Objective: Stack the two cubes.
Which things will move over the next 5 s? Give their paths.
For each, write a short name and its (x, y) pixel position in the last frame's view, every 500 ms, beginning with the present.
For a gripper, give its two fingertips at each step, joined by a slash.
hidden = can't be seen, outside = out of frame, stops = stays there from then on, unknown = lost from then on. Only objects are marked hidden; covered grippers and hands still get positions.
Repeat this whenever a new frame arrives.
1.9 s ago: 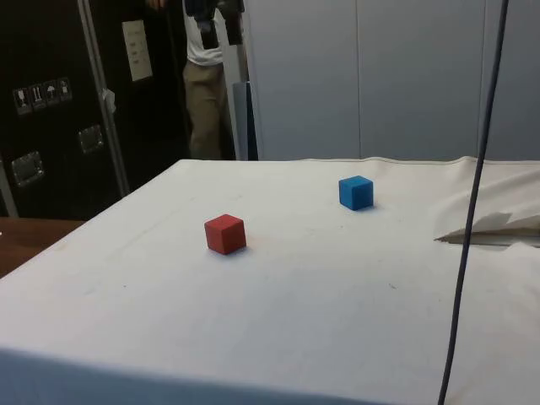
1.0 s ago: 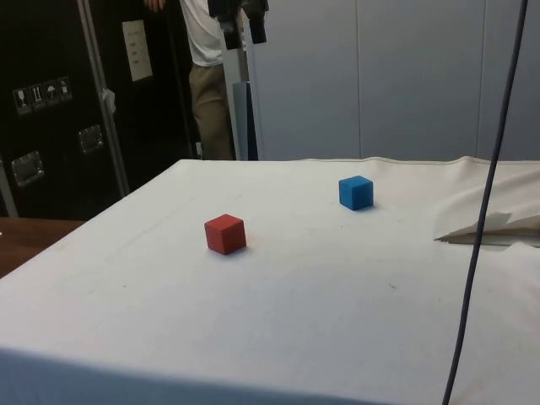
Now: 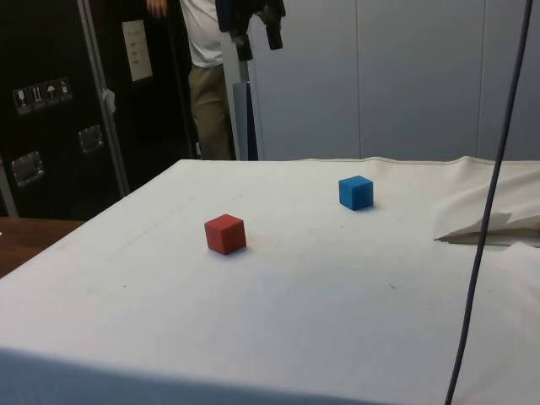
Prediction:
robot gripper: (246, 60)/(276, 48) (265, 61)/(294, 47) (283, 75)/(311, 62) (296, 96)/(325, 82) (307, 114)/(336, 101) (314, 127)/(345, 112) (317, 134)/(350, 119) (319, 149)/(354, 133) (316, 159)/(354, 144) (324, 162)/(361, 147) (329, 169)/(366, 154)

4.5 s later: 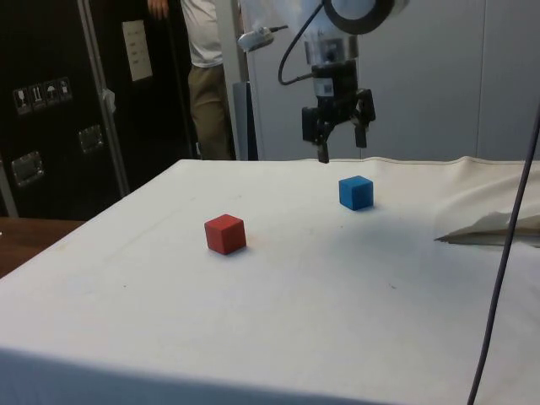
blue cube: (356, 192) (356, 192) (356, 192) (356, 192) (356, 192) (356, 192) (356, 192) (353, 190) (350, 188) (347, 186) (325, 176)
robot gripper: (324, 162)/(361, 147) (329, 169)/(366, 154) (334, 175)/(371, 162) (339, 181)/(376, 169) (340, 184)/(377, 172) (340, 189)/(376, 175) (339, 193)/(375, 180) (337, 192)/(369, 179) (336, 192)/(363, 179) (334, 191)/(357, 179) (312, 180)/(334, 168)

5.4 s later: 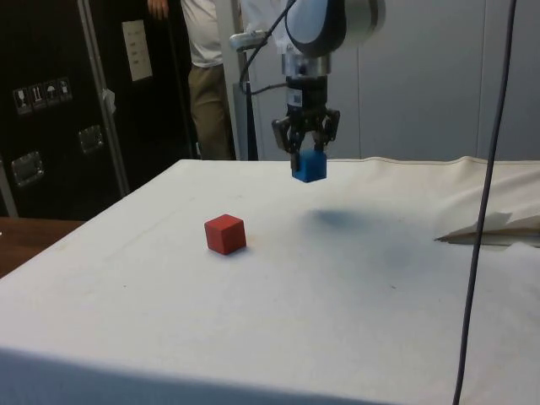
blue cube: (309, 165) (291, 149) (273, 142) (256, 134) (255, 137) (239, 143) (227, 150) (217, 160) (211, 175) (211, 193) (217, 198)
robot gripper: (295, 170)/(319, 158) (276, 153)/(300, 142) (259, 145)/(284, 134) (242, 138)/(267, 127) (241, 141)/(264, 128) (224, 148)/(247, 134) (213, 156)/(235, 140) (202, 166)/(225, 150) (196, 182)/(219, 165) (196, 200)/(221, 181) (203, 205)/(226, 186)

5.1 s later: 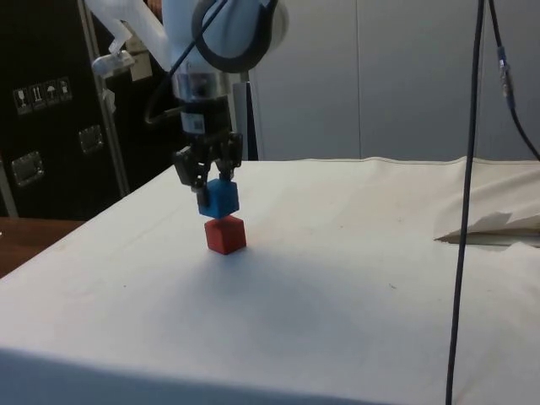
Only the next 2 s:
blue cube: (219, 198) (219, 206) (217, 211) stops
robot gripper: (204, 205)/(227, 186) (204, 212)/(228, 193) (200, 218)/(227, 198) (192, 213)/(231, 193) (186, 193)/(225, 175)

